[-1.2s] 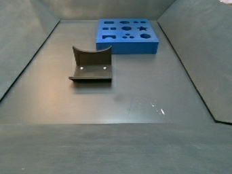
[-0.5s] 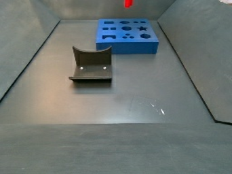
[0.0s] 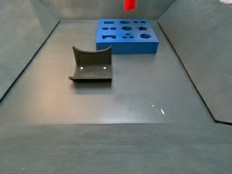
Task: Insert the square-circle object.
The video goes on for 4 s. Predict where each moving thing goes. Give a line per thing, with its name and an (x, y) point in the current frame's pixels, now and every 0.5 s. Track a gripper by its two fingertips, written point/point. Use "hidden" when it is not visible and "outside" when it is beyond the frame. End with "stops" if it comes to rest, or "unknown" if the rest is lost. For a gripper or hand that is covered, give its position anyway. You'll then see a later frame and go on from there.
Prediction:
red two-pronged peg: (130, 5) (139, 8) (141, 8) (143, 9) (143, 10) (143, 13) (143, 16) (141, 19) (140, 20)
robot gripper: outside outside outside outside (145, 7)/(143, 4) (144, 10)/(143, 8) (144, 15)/(143, 12) (142, 17)/(141, 15) (141, 19)/(141, 16)

